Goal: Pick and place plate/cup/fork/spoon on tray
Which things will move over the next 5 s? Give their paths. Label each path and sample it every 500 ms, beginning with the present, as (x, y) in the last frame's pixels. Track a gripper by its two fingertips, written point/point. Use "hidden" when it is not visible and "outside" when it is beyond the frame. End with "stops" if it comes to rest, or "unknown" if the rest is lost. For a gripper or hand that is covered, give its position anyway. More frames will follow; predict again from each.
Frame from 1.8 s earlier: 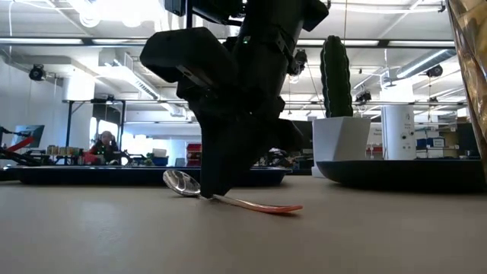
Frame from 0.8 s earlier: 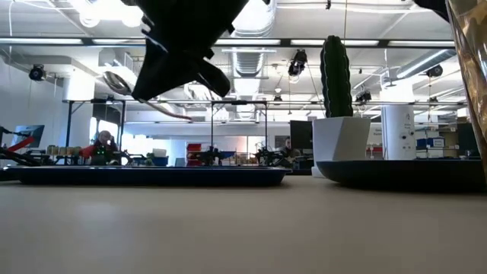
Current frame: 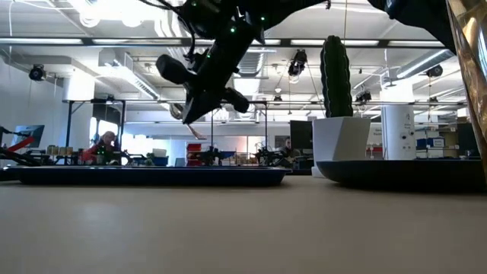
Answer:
metal spoon with reddish handle: (187, 124) (196, 150) (194, 155) (194, 157) (195, 163) (196, 168) stops
robot's left gripper: outside outside outside outside outside outside (209, 73)/(209, 73) (237, 137)/(237, 137) (211, 161)/(211, 161) (194, 175)/(194, 175) (203, 151)/(203, 151)
robot's right gripper: (184, 114)/(184, 114) (193, 147)/(193, 147) (189, 143)/(189, 143) (190, 154)/(191, 154) (180, 138)/(187, 142) outside outside outside outside outside outside

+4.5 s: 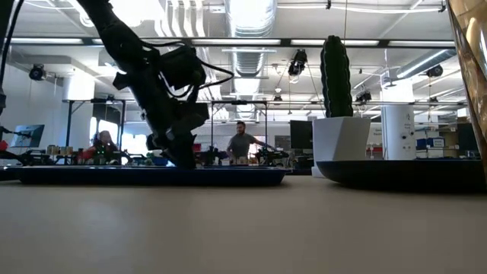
metal spoon with reddish handle: (194, 168) (192, 168) (192, 168) (186, 168) (175, 168) (175, 168) (175, 168) (170, 168) (142, 167) (121, 162) (116, 160)
dark blue tray: (148, 176) (142, 176) (142, 176) (137, 176) (128, 176) stops
robot's left gripper: (194, 175)/(194, 175) (203, 151)/(203, 151) (214, 159)/(214, 159) (187, 177)/(187, 177) (151, 175)/(151, 175) (159, 158)/(159, 158) (180, 170)/(180, 170) (173, 173)/(173, 173) (138, 175)/(138, 175) (117, 172)/(117, 172) (123, 162)/(123, 162)

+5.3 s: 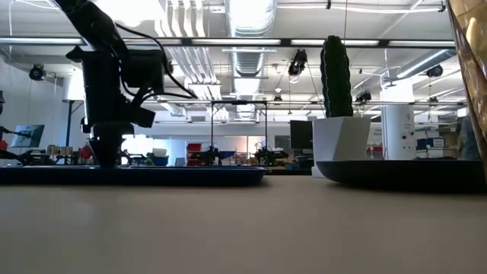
black round plate: (411, 175) (411, 175) (411, 175) (411, 175) (411, 175) (411, 175) (411, 175) (411, 175) (411, 175) (401, 174) (313, 130)
robot's left gripper: (107, 172)/(107, 172) (96, 175)/(96, 175) (87, 169)/(87, 169) (158, 64)/(158, 64) outside outside outside stops
robot's right gripper: outside outside outside outside outside (292, 62)/(298, 68) (319, 118)/(330, 119) (319, 159)/(336, 161) (311, 188)/(330, 190) (326, 199)/(329, 199) (252, 108)/(252, 108)

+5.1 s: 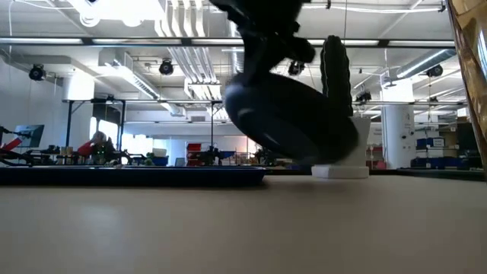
black round plate: (291, 119) (220, 130) (205, 142) (190, 155) (182, 163) stops
robot's right gripper: (244, 91)/(244, 91) (186, 96)/(186, 96) (133, 143)/(134, 143) (136, 143)/(136, 143) (140, 154)/(140, 155) (140, 158)/(143, 159) (124, 146)/(135, 153) (126, 105)/(137, 115) (207, 120)/(211, 123) (237, 164)/(237, 164) (220, 173)/(220, 173)

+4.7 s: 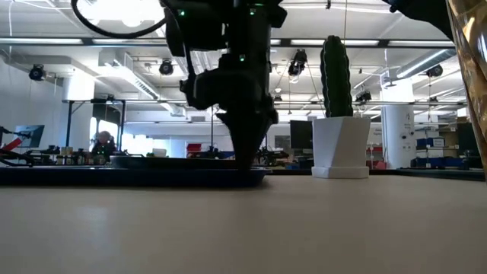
metal spoon with reddish handle: (114, 169) (114, 169) (114, 169) (114, 169) (119, 169) (134, 169) (143, 169) (151, 170) stops
dark blue tray: (126, 176) (126, 176) (126, 176) (126, 176) (134, 176) (161, 178) (174, 180) (188, 182) (193, 183) stops
black round plate: (181, 166) (183, 166) (183, 166) (183, 166) (192, 166) (223, 166) (236, 166) (250, 166) (256, 166) stops
robot's right gripper: (229, 177)/(229, 177) (219, 163)/(219, 163) (219, 159)/(219, 159) (222, 169)/(222, 169) (229, 194)/(229, 194) (288, 197)/(288, 197) (308, 214)/(308, 214) (334, 217)/(334, 217) (323, 170)/(323, 170) (294, 42)/(294, 42) (382, 26)/(387, 37)

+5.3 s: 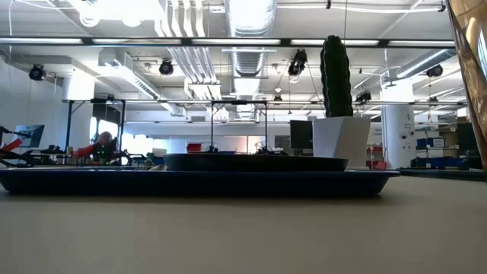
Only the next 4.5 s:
amber translucent cup: (478, 84) (478, 84) (478, 84) (458, 75) (351, 32) (241, 12) (283, 56) (314, 104) (301, 129) (277, 126)
robot's right gripper: outside/(448, 14) outside outside outside (374, 9)/(374, 9) outside (296, 52)/(296, 52) (318, 96)/(318, 97) (303, 123)/(303, 123) (283, 120)/(283, 120)

